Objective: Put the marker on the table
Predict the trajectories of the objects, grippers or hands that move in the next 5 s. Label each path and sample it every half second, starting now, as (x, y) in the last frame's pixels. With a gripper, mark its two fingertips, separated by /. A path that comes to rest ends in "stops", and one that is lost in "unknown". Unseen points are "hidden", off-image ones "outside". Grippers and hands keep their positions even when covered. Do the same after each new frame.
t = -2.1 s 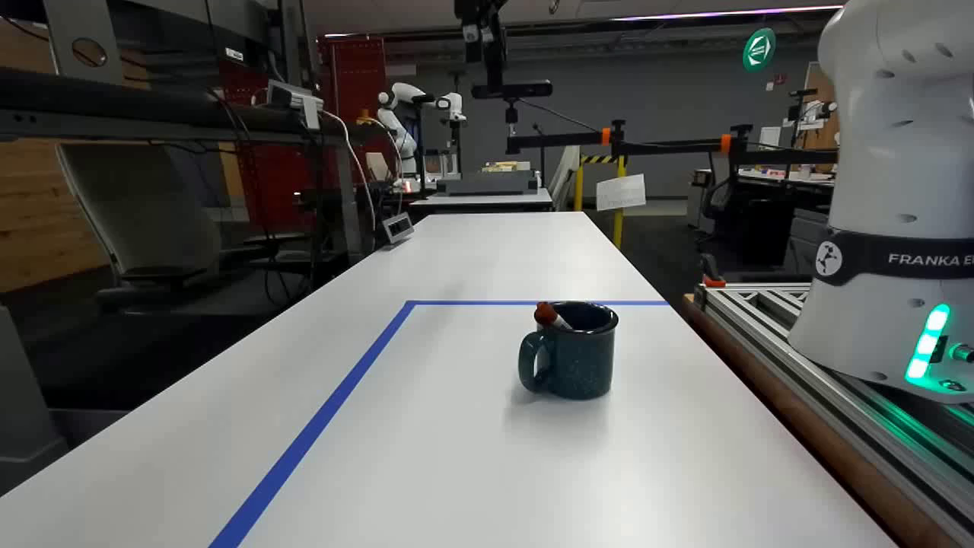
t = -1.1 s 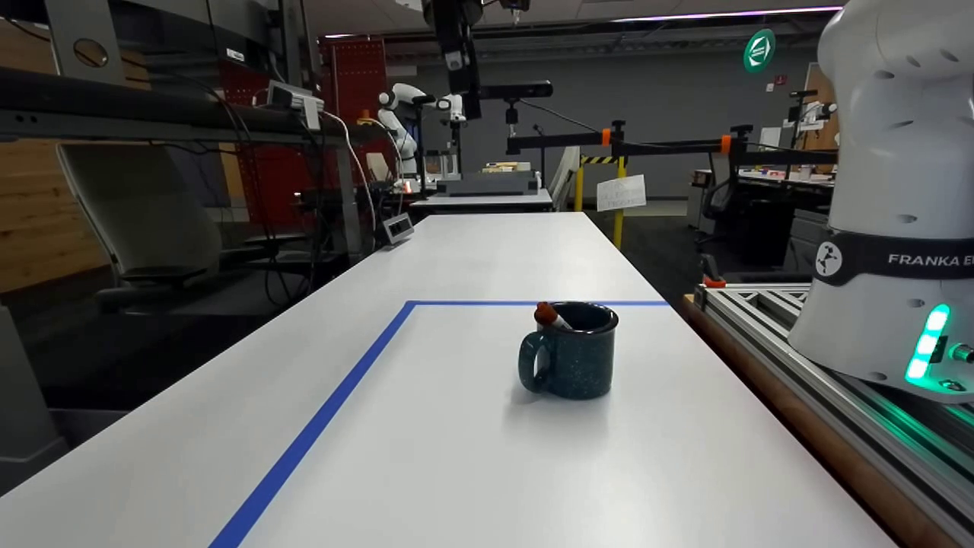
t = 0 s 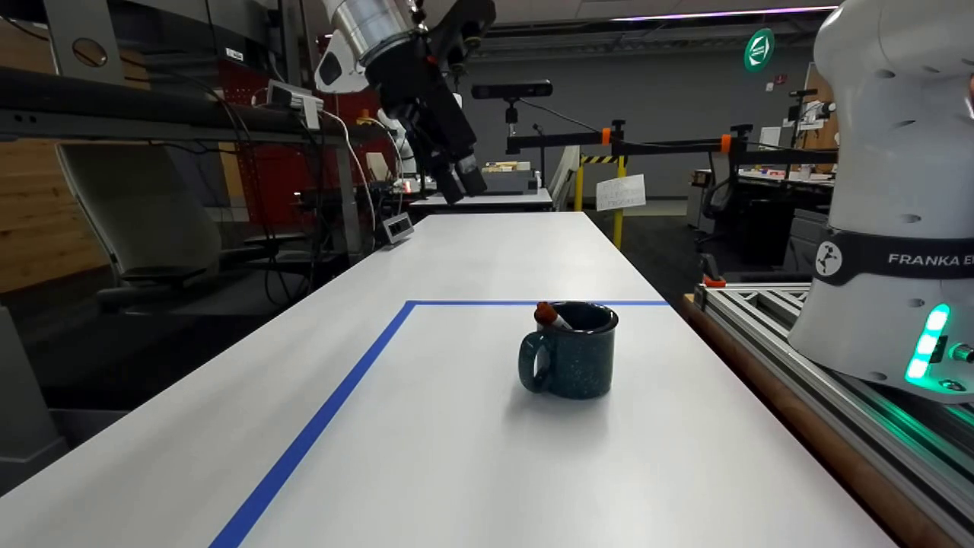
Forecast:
gripper: (457, 201)/(479, 194) (467, 227)/(494, 222) (494, 255)/(521, 258) (522, 277)/(552, 285) (534, 276)/(566, 286) (534, 278)/(568, 292) (529, 294)/(561, 310) (527, 303)/(548, 315) (517, 299)/(536, 311) (520, 298)/(538, 309) (534, 287)/(552, 296)

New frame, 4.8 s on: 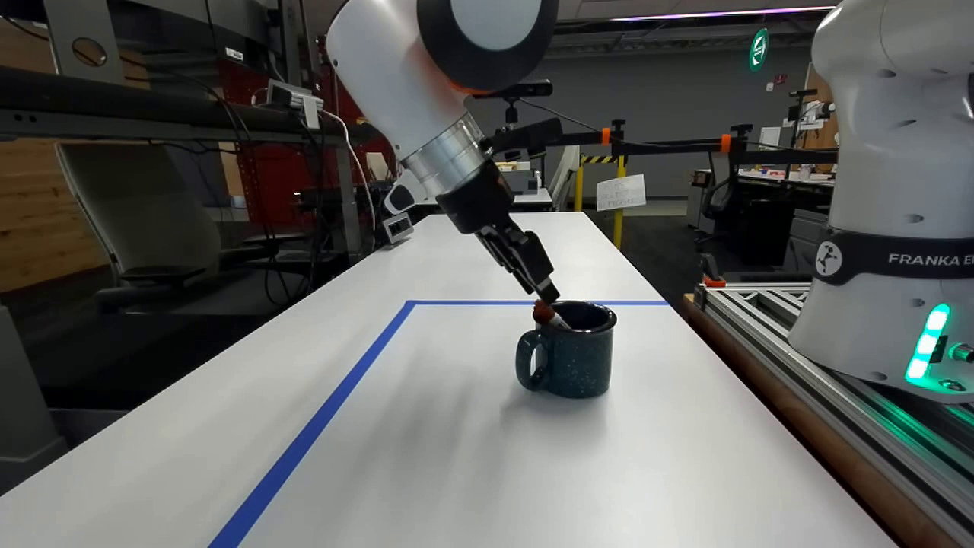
red-capped marker: (569, 338) (569, 338) (568, 338) (567, 338) (566, 338) (565, 337) (563, 291) (576, 236) (589, 224) (591, 250) (575, 280)
gripper: (533, 289)/(551, 299) (537, 289)/(553, 298) (541, 294)/(556, 302) (542, 301)/(557, 310) (541, 304)/(548, 308) (535, 300)/(542, 304) (541, 260)/(547, 262) (554, 209)/(559, 208) (569, 198)/(572, 197) (569, 227)/(573, 228) (554, 258)/(558, 260)

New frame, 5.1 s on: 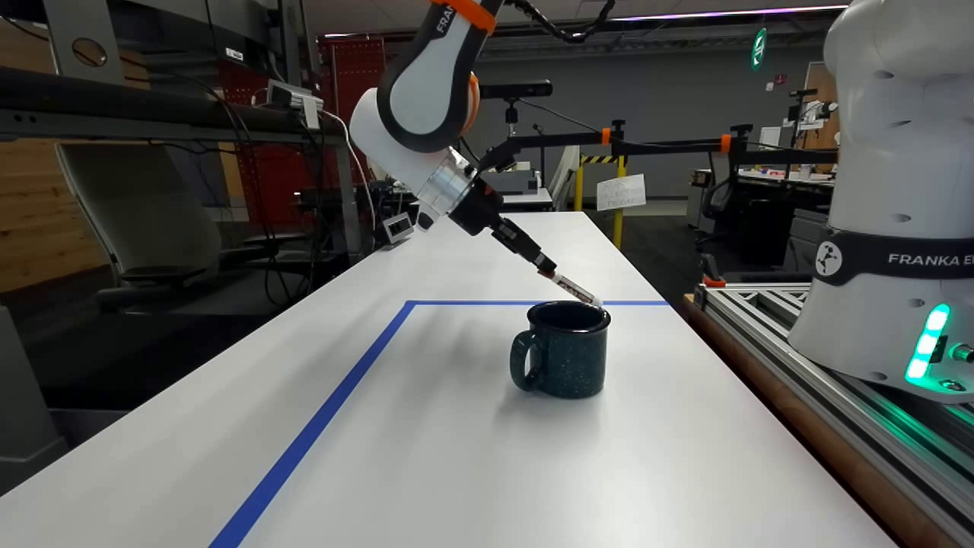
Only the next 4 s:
red-capped marker: (571, 288) (543, 310) (521, 321) (506, 331) (500, 334) stops
gripper: (548, 267)/(551, 269) (521, 288)/(523, 292) (499, 307)/(501, 312) (482, 326)/(484, 331) (476, 330)/(478, 337) (466, 292)/(474, 310) (473, 236)/(476, 244) (481, 211)/(471, 223) (482, 210)/(471, 222)

